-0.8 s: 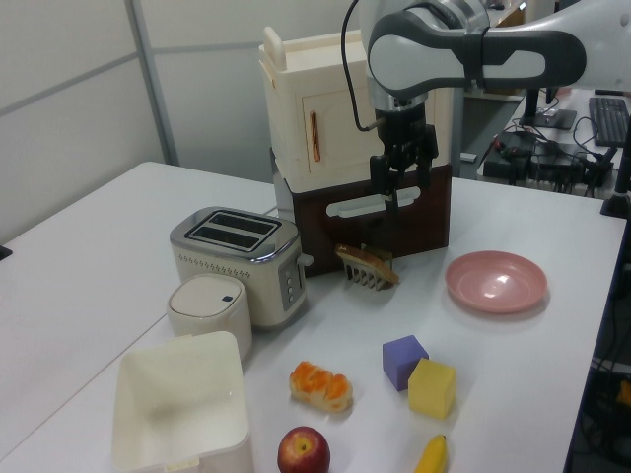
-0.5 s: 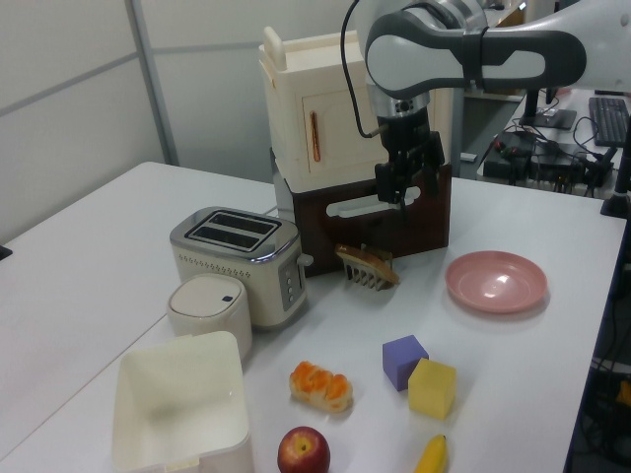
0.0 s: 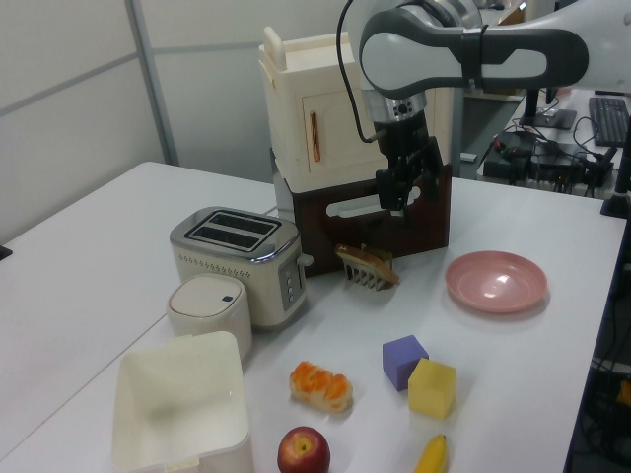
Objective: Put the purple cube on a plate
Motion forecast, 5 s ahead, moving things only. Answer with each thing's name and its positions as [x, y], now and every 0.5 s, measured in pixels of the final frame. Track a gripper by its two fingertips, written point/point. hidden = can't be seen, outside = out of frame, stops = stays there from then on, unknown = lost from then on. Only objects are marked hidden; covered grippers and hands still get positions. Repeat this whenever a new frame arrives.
purple cube: [405, 363] [405, 363] [405, 363] [405, 363] [405, 363] [405, 363] [407, 363] [415, 364] [433, 355] [440, 352] [438, 353]
yellow cube: [432, 388] [432, 388] [432, 388] [432, 388] [432, 388] [432, 388] [432, 391] [435, 399] stops
gripper: [432, 202]/[406, 227] [431, 201]/[407, 225] [429, 205]/[406, 230] [412, 221]/[396, 246] [398, 256]/[393, 283] [402, 306]/[404, 335] [394, 338]/[403, 368] [393, 359]/[405, 388] [409, 347]/[411, 355] [436, 287]/[438, 302] [441, 311]/[449, 338]

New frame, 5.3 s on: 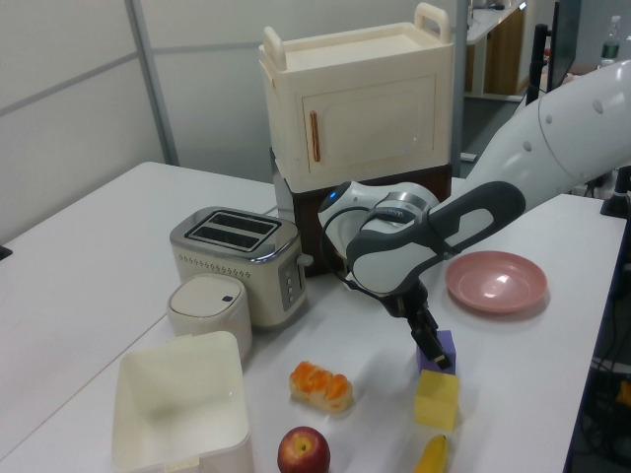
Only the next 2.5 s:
purple cube: [437, 355] [434, 344] [453, 287] [488, 271] [487, 277] [487, 277]
gripper: [438, 335]/[447, 364] [438, 335]/[443, 354] [462, 259]/[460, 275] [496, 262]/[494, 278] [468, 238]/[461, 264] [409, 219]/[386, 248]

